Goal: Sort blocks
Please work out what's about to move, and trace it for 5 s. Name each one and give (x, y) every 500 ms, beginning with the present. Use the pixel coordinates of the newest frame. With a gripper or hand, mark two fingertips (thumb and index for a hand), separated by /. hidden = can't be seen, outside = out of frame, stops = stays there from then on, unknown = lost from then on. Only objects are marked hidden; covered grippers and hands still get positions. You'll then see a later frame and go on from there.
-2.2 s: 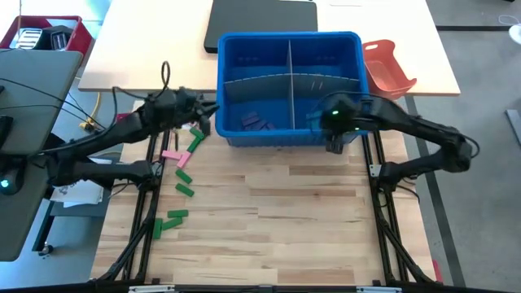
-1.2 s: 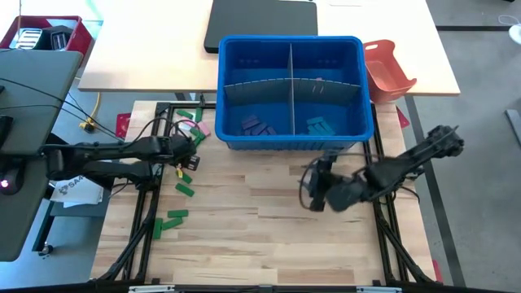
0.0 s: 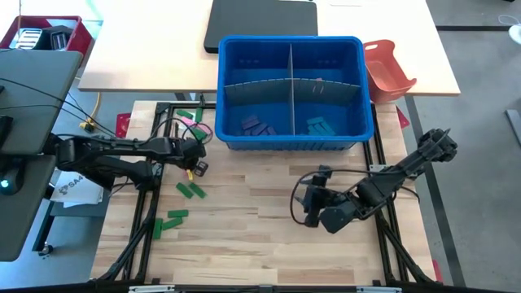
pink block: hidden (208, 155) (225, 162) (249, 166) (265, 163) (279, 134) (292, 100) (306, 65) hidden hidden hidden
human hand: outside outside outside outside outside outside outside (331, 246)/(345, 239) (330, 250)/(345, 244) (328, 257)/(344, 249) (335, 260)/(348, 252)
robot's left gripper: (192, 161)/(194, 162) (215, 145)/(217, 146) (228, 153)/(229, 156) (253, 161)/(254, 164) (248, 157)/(252, 165) (229, 158)/(237, 169) (229, 158)/(237, 169) (229, 159)/(237, 170) (229, 160)/(237, 170) (229, 160)/(237, 170) (227, 171)/(232, 184)
robot's right gripper: (292, 196)/(296, 183) (256, 216)/(255, 202) (239, 183)/(245, 170) (242, 173)/(249, 161) (256, 167)/(260, 161) (303, 81)/(308, 77) (308, 65)/(312, 64) (312, 75)/(316, 75) (315, 90)/(319, 90) (313, 93)/(321, 93) (315, 69)/(323, 65)

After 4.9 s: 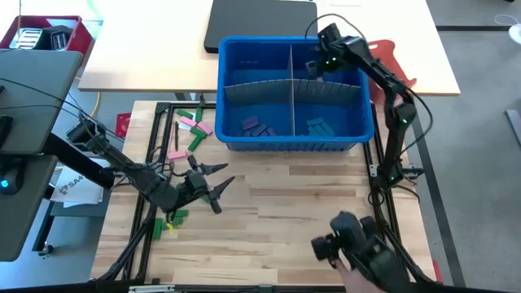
robot's left gripper: (228, 165)/(234, 177) (218, 190)/(220, 203) (175, 153)/(184, 160) (173, 149)/(179, 157) (169, 156)/(175, 163) (172, 163)/(177, 171) (177, 174)/(180, 183) (179, 169)/(182, 178) stops
robot's right gripper: (316, 71)/(324, 68) (303, 101)/(309, 92) (298, 172)/(298, 162) (298, 185)/(297, 174) (298, 185)/(297, 174) (298, 185)/(297, 174) (298, 185)/(297, 174) (289, 179)/(289, 168) (263, 153)/(264, 142) (262, 149)/(261, 145) (264, 134)/(264, 130)

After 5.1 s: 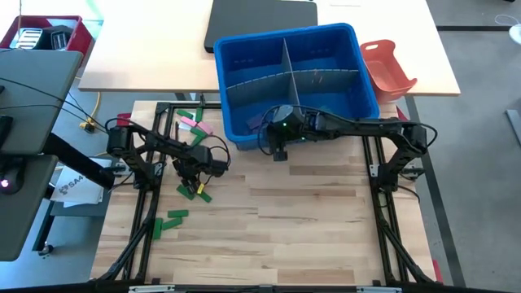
pink block: hidden hidden hidden hidden hidden (186, 172) hidden hidden (221, 177) (225, 177) (229, 164)
robot's left gripper: (179, 170)/(183, 179) (180, 170)/(184, 179) (187, 171)/(190, 177) (200, 166)/(203, 174) (202, 175)/(204, 180) (205, 175)/(205, 175) (184, 163)/(190, 171) (187, 169)/(190, 173) (209, 172)/(211, 176) (227, 174)/(227, 180) (230, 162)/(230, 168)
robot's right gripper: (263, 133)/(263, 129) (264, 131)/(264, 125) (266, 146)/(265, 140) (274, 159)/(273, 152) (291, 182)/(290, 175) (301, 188)/(301, 181) (301, 188)/(301, 181) (301, 189)/(301, 182) (270, 194)/(269, 187) (241, 191)/(241, 177) (232, 179)/(232, 163)

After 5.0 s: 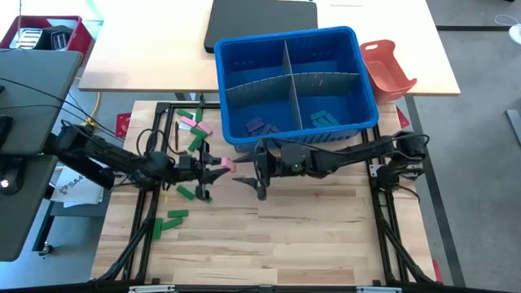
pink block: (229, 164) (230, 160) (260, 104) (307, 36) (304, 55) hidden hidden hidden hidden hidden hidden
human hand: outside outside outside (331, 253)/(348, 248) (329, 234)/(344, 228) (329, 236)/(344, 230) (326, 240)/(343, 232) (326, 243)/(346, 236) (344, 286)/(357, 280) outside outside
robot's left gripper: (230, 162)/(230, 168) (232, 156)/(232, 163) (234, 159)/(234, 169) (234, 158)/(235, 168) (233, 154)/(234, 163) (233, 154)/(234, 163) (233, 154)/(234, 163) (233, 154)/(234, 163) (230, 145)/(233, 153) (203, 130)/(209, 136) (194, 127)/(200, 132)
robot's right gripper: (232, 179)/(232, 163) (231, 167)/(231, 160) (267, 89)/(271, 84) (304, 47)/(308, 46) (307, 63)/(311, 63) (310, 78)/(314, 77) (313, 85)/(318, 84) (312, 79)/(320, 77) (315, 59)/(324, 52) (303, 84)/(311, 74) (311, 94)/(319, 83)

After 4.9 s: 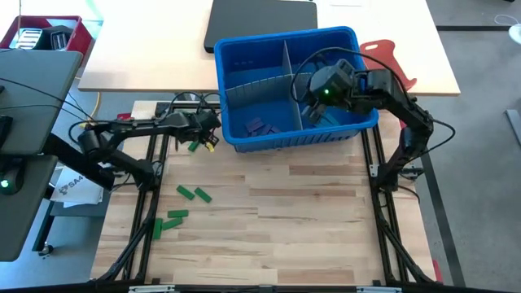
robot's left gripper: (196, 127)/(203, 132) (202, 124)/(204, 125) (205, 133)/(205, 133) (211, 164)/(211, 164) (241, 185)/(241, 185) (241, 183)/(241, 183) (223, 180)/(223, 180) (223, 186)/(223, 186) (220, 199)/(220, 199) stops
robot's right gripper: (309, 95)/(318, 83) (310, 95)/(319, 83) (310, 95)/(319, 83) (310, 97)/(318, 85) (300, 139)/(304, 125) (285, 187)/(284, 174) (246, 183)/(250, 172) (237, 198)/(243, 186) (246, 198)/(253, 187) (268, 189)/(268, 189) (254, 198)/(254, 195)

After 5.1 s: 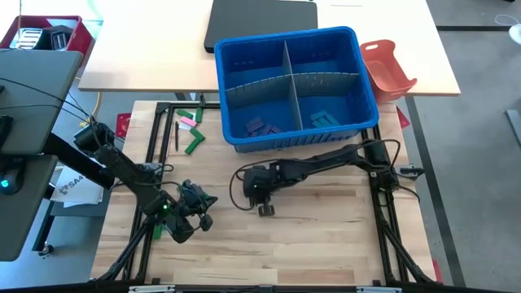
robot's left gripper: (218, 198)/(218, 198) (219, 195)/(219, 195) (220, 196)/(220, 196) (220, 195)/(220, 195) (222, 187)/(222, 187) (224, 176)/(224, 176) (226, 179)/(226, 179) (227, 180)/(227, 180) (218, 164)/(220, 165) (198, 129)/(203, 131) (186, 118)/(191, 118)
robot's right gripper: (251, 199)/(250, 196) (246, 197)/(245, 186) (248, 196)/(248, 192) (254, 135)/(255, 132) (312, 50)/(314, 49) (307, 65)/(309, 64) (309, 84)/(311, 83) (309, 82)/(314, 80) (316, 57)/(324, 53) (302, 83)/(309, 73) (300, 104)/(306, 91)

